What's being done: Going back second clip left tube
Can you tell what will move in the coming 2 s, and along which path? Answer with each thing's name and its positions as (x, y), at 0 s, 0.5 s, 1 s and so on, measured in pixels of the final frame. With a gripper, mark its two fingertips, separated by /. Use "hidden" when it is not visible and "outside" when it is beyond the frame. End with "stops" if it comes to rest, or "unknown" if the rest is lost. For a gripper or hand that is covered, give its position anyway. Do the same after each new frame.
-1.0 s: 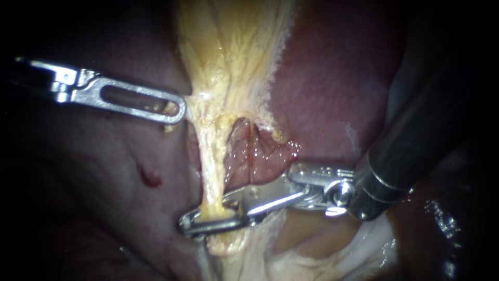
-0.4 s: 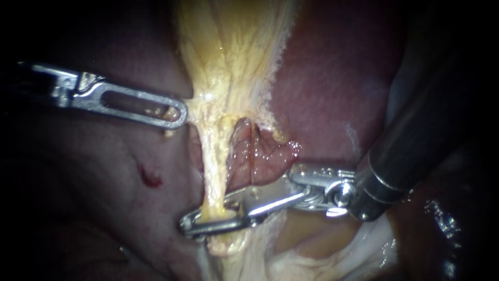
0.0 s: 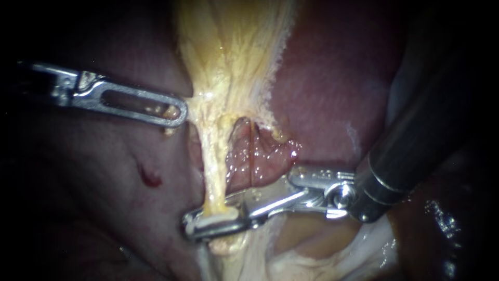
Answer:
white plastic surgical clip: (212, 219) (214, 207) (217, 195) stops
right gripper: (186, 219)/(190, 237) (189, 200)/(196, 241) (206, 175)/(211, 219) (243, 159)/(248, 206) (280, 142)/(284, 193)

